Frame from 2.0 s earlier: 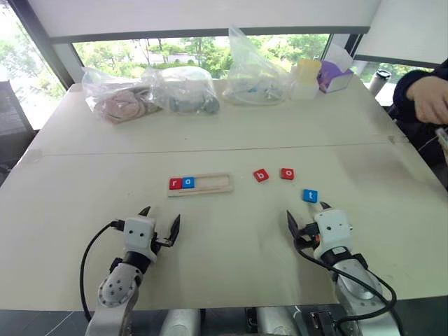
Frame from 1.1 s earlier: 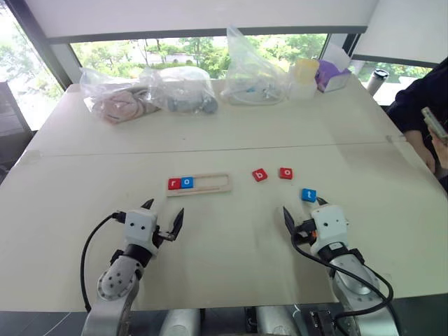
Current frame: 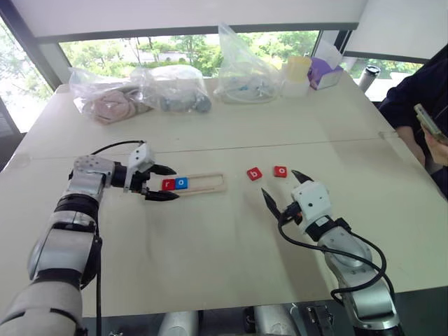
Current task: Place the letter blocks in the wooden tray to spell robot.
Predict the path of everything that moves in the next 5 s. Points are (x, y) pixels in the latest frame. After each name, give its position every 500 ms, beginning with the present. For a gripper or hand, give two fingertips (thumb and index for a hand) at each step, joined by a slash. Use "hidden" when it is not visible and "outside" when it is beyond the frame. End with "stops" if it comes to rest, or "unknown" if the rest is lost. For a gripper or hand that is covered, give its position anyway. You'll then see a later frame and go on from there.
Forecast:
wooden tray: (193, 185) (193, 184) (193, 183) (204, 195) (217, 209) (232, 220) (236, 224) (232, 226) (224, 226) stops
red letter r block: (168, 185) (168, 185) (168, 185) (178, 195) (189, 207) (204, 219) (208, 224) (203, 225) (195, 227) stops
blue letter o block: (181, 183) (181, 183) (181, 183) (191, 194) (202, 207) (218, 218) (222, 222) (218, 224) (209, 225) stops
red letter b block: (254, 174) (254, 174) (253, 173) (255, 174) (257, 175) (258, 175) (258, 175) (253, 175) (245, 175) stops
red letter o block: (280, 171) (280, 171) (279, 171) (281, 172) (283, 173) (284, 173) (284, 173) (279, 172) (270, 171) hidden hidden
smartphone: (429, 122) (428, 122) (428, 122) (430, 122) (433, 122) (434, 123) (436, 124) (429, 122) (418, 119) (414, 119) (418, 120)
left gripper: (177, 174)/(180, 196) (173, 176)/(176, 199) (170, 176)/(174, 200) (181, 186)/(182, 209) (193, 197)/(193, 222) (208, 208)/(209, 235) (211, 213)/(213, 240) (197, 213)/(201, 240) (172, 213)/(180, 240) (162, 197)/(175, 222) (171, 183)/(186, 207)
right gripper: (261, 188)/(290, 170) (260, 188)/(290, 170) (257, 186)/(287, 169) (256, 186)/(287, 169) (257, 186)/(288, 169) (254, 185)/(286, 170) (255, 185)/(287, 170) (252, 183)/(282, 170) (244, 181)/(271, 169) (235, 179)/(259, 168) (237, 179)/(254, 170)
human hand on the left: (423, 157)/(424, 167) (423, 157)/(424, 167) (423, 157)/(423, 167) (425, 158)/(426, 168) (428, 160)/(429, 170) (429, 160)/(430, 170) (429, 160)/(430, 170) (423, 158)/(424, 167) (412, 153)/(413, 163) stops
human hand on the right: (444, 139)/(421, 124) (443, 139)/(421, 123) (442, 139)/(420, 123) (444, 139)/(422, 124) (446, 139)/(425, 124) (447, 139)/(426, 125) (447, 140)/(427, 126) (443, 137)/(420, 124) (436, 133)/(408, 120) (437, 137)/(405, 120) (439, 136)/(408, 121)

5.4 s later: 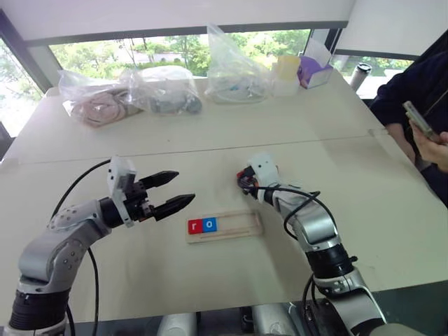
wooden tray: (224, 227) (228, 226) (227, 226) (227, 226) (229, 227) (231, 226) stops
red letter r block: (195, 226) (198, 226) (198, 226) (198, 226) (200, 226) (202, 225) stops
blue letter o block: (209, 225) (213, 224) (212, 224) (212, 224) (214, 224) (216, 224) stops
red letter b block: (244, 174) (290, 188) (304, 199) (298, 211) (299, 216) (301, 218) (303, 211) (302, 216) (293, 213) (241, 213) (237, 217)
red letter o block: (272, 171) (277, 171) (275, 170) (276, 170) (278, 170) stops
smartphone: (421, 121) (426, 123) (429, 121) (432, 120) (436, 120) (438, 119) (440, 120) (437, 119) stops
left gripper: (179, 172)/(195, 195) (190, 166)/(205, 190) (207, 161)/(219, 190) (207, 166)/(219, 196) (201, 167)/(213, 196) (190, 165)/(203, 195) (185, 197)/(191, 232) (188, 193)/(195, 228) (184, 209)/(189, 247) (186, 207)/(189, 246) (187, 211)/(192, 251)
right gripper: (239, 180)/(250, 171) (285, 193)/(297, 183) (298, 203)/(310, 193) (291, 213)/(305, 205) (296, 226)/(307, 206) (302, 243)/(307, 210) (296, 237)/(301, 205) (296, 231)/(301, 201) (288, 221)/(290, 205) (239, 222)/(238, 206) (237, 225)/(234, 209)
human hand on the left: (414, 155)/(414, 165) (420, 157)/(420, 167) (419, 156)/(420, 166) (420, 156)/(421, 166) (422, 156)/(423, 166) (424, 156)/(425, 166) (426, 158)/(427, 168) (423, 155)/(424, 165) stops
human hand on the right: (440, 135)/(410, 121) (444, 144)/(416, 125) (445, 139)/(418, 121) (446, 138)/(421, 119) (447, 136)/(426, 119) (447, 133)/(428, 116) (447, 134)/(430, 119) (447, 134)/(426, 118) stops

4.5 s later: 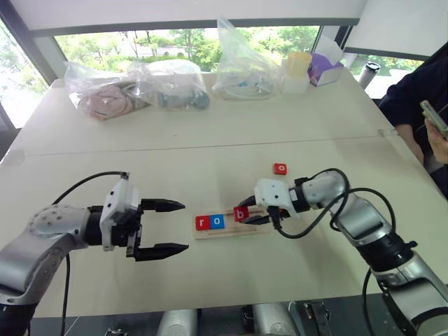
red letter b block: (241, 213) (237, 217) (232, 220) stops
red letter o block: (280, 169) (279, 169) (279, 169) (279, 169) (280, 169) (279, 169) (279, 168) (280, 171) (292, 196) (295, 214) (296, 218)
smartphone: (435, 118) (435, 118) (435, 118) (435, 118) (435, 126) (444, 127) (440, 122) stops
left gripper: (186, 207)/(189, 246) (187, 211)/(192, 251) (187, 209)/(193, 248) (188, 209)/(195, 247) (192, 211)/(198, 251) (201, 211)/(204, 253) (207, 209)/(209, 251) (207, 210)/(209, 252) (204, 207)/(205, 247) (206, 201)/(207, 241) (208, 200)/(210, 239)
right gripper: (239, 222)/(238, 206) (237, 225)/(234, 209) (232, 228)/(230, 211) (230, 228)/(228, 211) (231, 229)/(227, 200) (249, 174)/(270, 158) (265, 172)/(288, 161) (275, 177)/(286, 167) (287, 202)/(300, 192) (281, 221)/(300, 204) (296, 235)/(301, 202)
human hand on the right: (447, 135)/(425, 118) (447, 135)/(424, 118) (447, 135)/(424, 118) (447, 135)/(424, 118) (443, 146)/(427, 135) (440, 141)/(432, 116) (447, 136)/(426, 116) stops

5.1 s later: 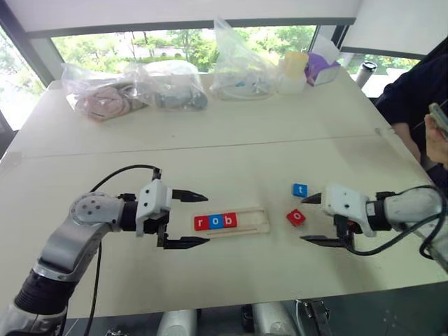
red letter o block: (296, 218) (292, 218) (287, 220) (271, 217) (252, 214) (248, 215) stops
blue letter t block: (300, 190) (300, 190) (300, 190) hidden (301, 190) (301, 190) (301, 190) (301, 190) (301, 189) (297, 195) (292, 206)
left gripper: (209, 200)/(210, 239) (206, 203)/(208, 243) (204, 206)/(206, 246) (202, 207)/(205, 246) (202, 205)/(205, 245) (203, 203)/(207, 243) (205, 201)/(209, 241) (207, 199)/(211, 238) (211, 199)/(215, 238) stops
right gripper: (300, 237)/(301, 202) (301, 235)/(297, 207) (293, 231)/(288, 211) (274, 225)/(271, 209) (254, 222)/(252, 206) (254, 221)/(253, 205) (268, 209)/(276, 196) (282, 196)/(298, 186) (291, 191)/(310, 183) (292, 201)/(304, 190) (286, 212)/(301, 199)

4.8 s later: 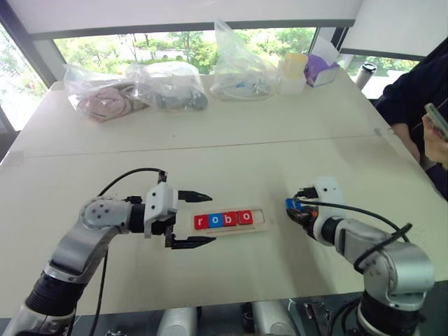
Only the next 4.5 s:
blue letter t block: (293, 204) (290, 209) (291, 210) (289, 209) (276, 213) (266, 216) (262, 216) stops
left gripper: (213, 199)/(216, 239) (212, 199)/(216, 238) (213, 197)/(217, 235) (213, 197)/(217, 235) (212, 197)/(216, 235) (212, 197)/(216, 235) (212, 197)/(216, 235) (212, 197)/(217, 235) (212, 197)/(217, 235) (202, 198)/(209, 235)
right gripper: (287, 210)/(300, 200) (283, 215)/(301, 198) (283, 222)/(295, 197) (285, 220)/(291, 199) (276, 221)/(277, 205) (267, 224)/(266, 208) (264, 224)/(262, 208) (261, 223)/(258, 208) (258, 233)/(255, 200) (279, 227)/(277, 193)

